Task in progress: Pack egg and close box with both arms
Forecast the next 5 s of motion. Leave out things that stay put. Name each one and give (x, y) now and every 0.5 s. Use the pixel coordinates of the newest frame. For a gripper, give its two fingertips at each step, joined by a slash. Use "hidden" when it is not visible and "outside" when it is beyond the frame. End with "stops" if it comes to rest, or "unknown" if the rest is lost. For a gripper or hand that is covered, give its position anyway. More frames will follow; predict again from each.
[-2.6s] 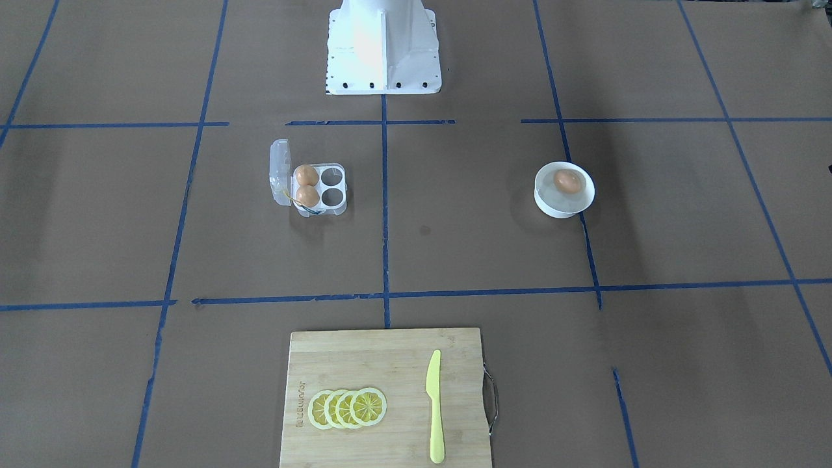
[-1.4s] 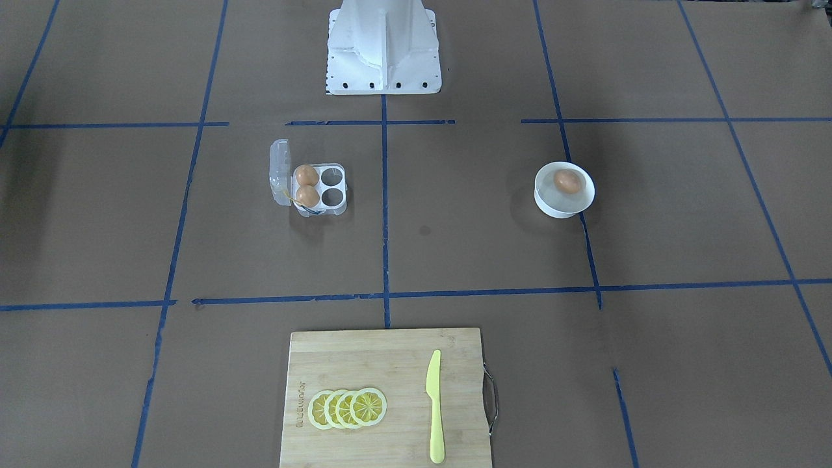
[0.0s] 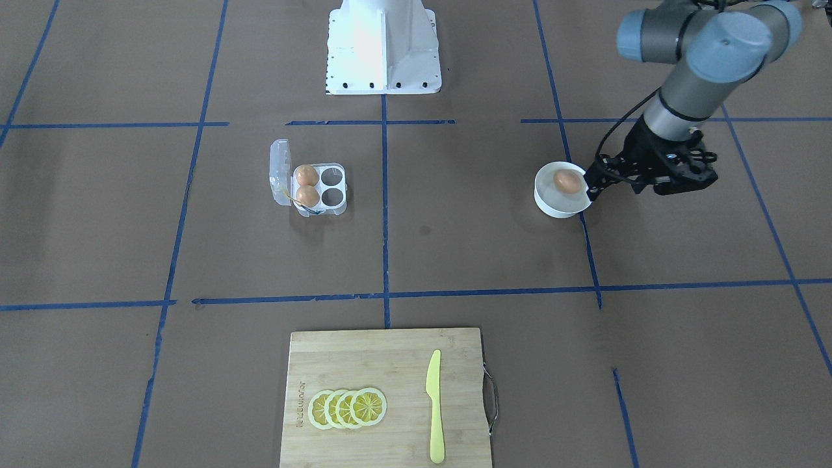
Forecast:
brown egg: (567, 181) (567, 181) (567, 181) (567, 181) (567, 181) (567, 181) (566, 181) (565, 180) (564, 180) (564, 177) (527, 175)
robot's left gripper: (602, 181)/(562, 192) (591, 178)/(558, 190) (587, 179)/(555, 191) (582, 178)/(552, 189) (580, 177)/(550, 188) (578, 177)/(549, 187) (576, 178)/(548, 187) (572, 180)/(547, 188) (568, 181)/(547, 187) (571, 177)/(549, 184) (562, 181)/(538, 185)

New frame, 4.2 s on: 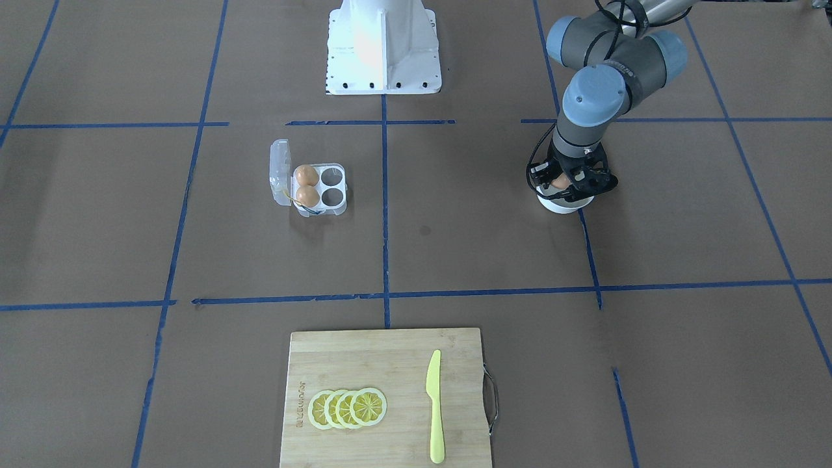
brown egg: (563, 179) (565, 176) (488, 174) (408, 172) (347, 168) (326, 168) stops
robot's left gripper: (568, 179)/(546, 186) (580, 177)/(557, 183) (519, 185)/(493, 187) (411, 177)/(385, 172) (346, 178)/(321, 172) (332, 178)/(307, 173) (333, 177)/(309, 171) (340, 176)/(304, 168) (343, 177)/(304, 168) (393, 191)/(353, 182) (466, 205)/(426, 191)
robot's right gripper: outside outside outside outside outside outside outside outside outside outside (55, 215)/(11, 230)

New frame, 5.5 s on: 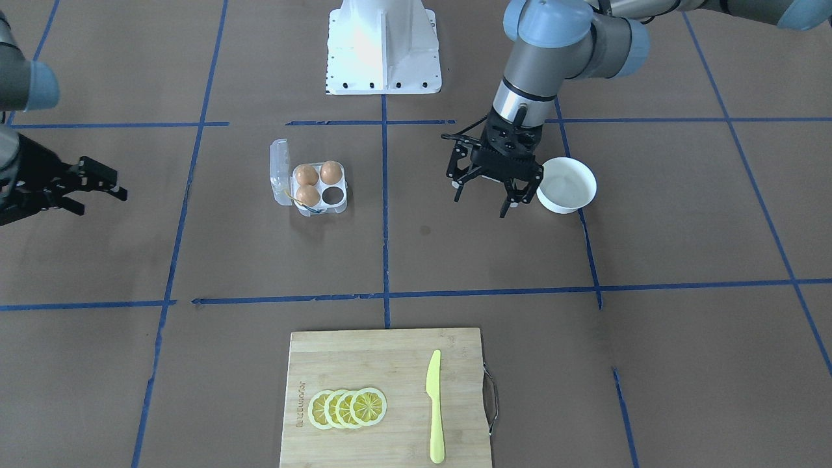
robot's left gripper: (522, 223)/(480, 207) (569, 240)/(525, 223) (594, 243)/(549, 226) (671, 230)/(622, 212) (804, 205)/(745, 184) outside/(803, 160) outside/(798, 155) outside/(822, 158) outside/(828, 160) outside/(830, 155) outside
robot's right gripper: (167, 188)/(127, 200) (277, 160)/(239, 171) (339, 141)/(299, 150) (306, 130)/(263, 138) (214, 145)/(172, 145) (96, 152)/(48, 153) outside outside outside outside outside

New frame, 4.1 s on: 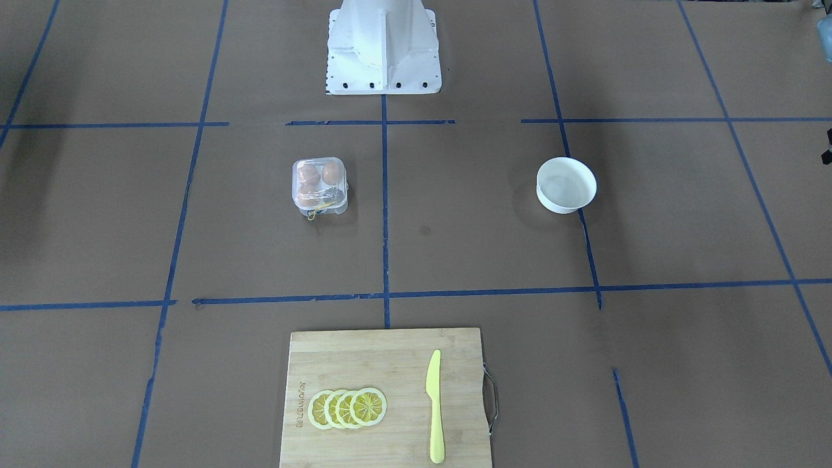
robot's left gripper: outside/(827, 160) outside/(831, 154) outside outside outside outside outside outside outside outside outside

